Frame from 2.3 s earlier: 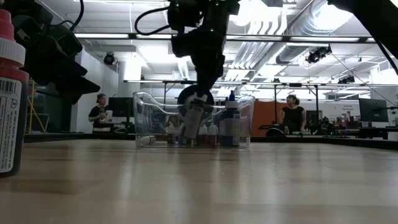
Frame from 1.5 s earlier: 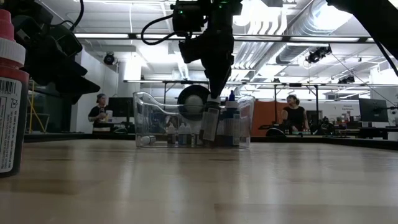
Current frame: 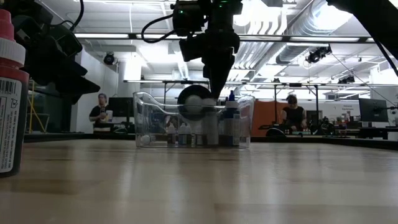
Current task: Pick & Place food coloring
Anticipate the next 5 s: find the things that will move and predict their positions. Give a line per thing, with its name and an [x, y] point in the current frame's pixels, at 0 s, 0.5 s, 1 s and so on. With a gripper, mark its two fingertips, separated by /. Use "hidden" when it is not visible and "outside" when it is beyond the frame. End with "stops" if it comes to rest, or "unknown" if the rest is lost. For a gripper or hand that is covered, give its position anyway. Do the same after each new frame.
robot's right gripper: [216, 97]/[215, 100] [216, 99]/[215, 101] [216, 74]/[215, 78] [228, 34]/[228, 35] [255, 43]/[255, 43] [285, 39]/[285, 39] [298, 47]/[298, 47] [297, 46]/[297, 46] [298, 52]/[298, 52] [312, 90]/[312, 90] [313, 78]/[313, 78]

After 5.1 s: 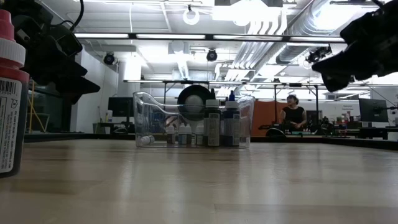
robot's left gripper: [94, 99]/[81, 85] [94, 99]/[81, 85] [94, 99]/[81, 85] [94, 99]/[81, 85] [94, 99]/[81, 85] [97, 100]/[86, 87] [103, 84]/[94, 67] [100, 61]/[85, 43] [102, 26]/[90, 5] [63, 12]/outside [43, 39]/[27, 13]
robot's right gripper: [313, 70]/[313, 70] [316, 51]/[316, 51] [312, 58]/[312, 58] stops

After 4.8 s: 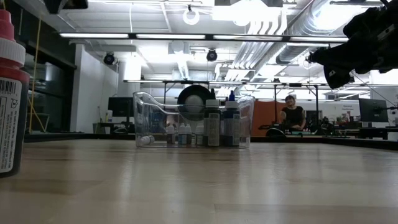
robot's left gripper: [52, 23]/outside [41, 53]/[37, 29] [11, 27]/outside [10, 30]/outside [14, 55]/outside [28, 75]/outside [35, 74]/outside [42, 84]/outside [36, 84]/outside [19, 81]/outside [14, 79]/outside

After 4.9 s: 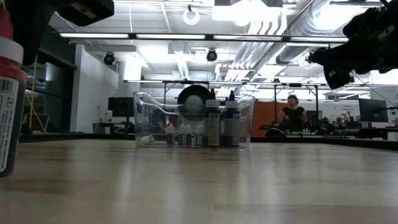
pink food coloring bottle: [5, 100] [5, 100] [69, 59] [132, 18] [173, 7] [176, 31] [172, 56] [165, 100] [180, 106] [186, 111] [187, 118]
robot's left gripper: [15, 79]/outside [14, 79]/outside [35, 55]/[8, 48] outside outside [172, 25]/[172, 22] [169, 50]/[169, 47] [164, 91]/[163, 89] [175, 97]/[177, 96] [183, 100]/[185, 100] [183, 106]/[186, 106]

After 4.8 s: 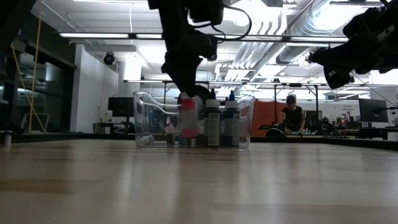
robot's left gripper: [183, 104]/[185, 104] [180, 111]/[182, 111] [177, 112]/[183, 112] [199, 80]/[207, 75] outside [203, 4]/outside [144, 27]/[143, 9] [107, 47]/[90, 34] [97, 45]/[77, 31] [92, 46]/[72, 31] [96, 61]/[79, 55]

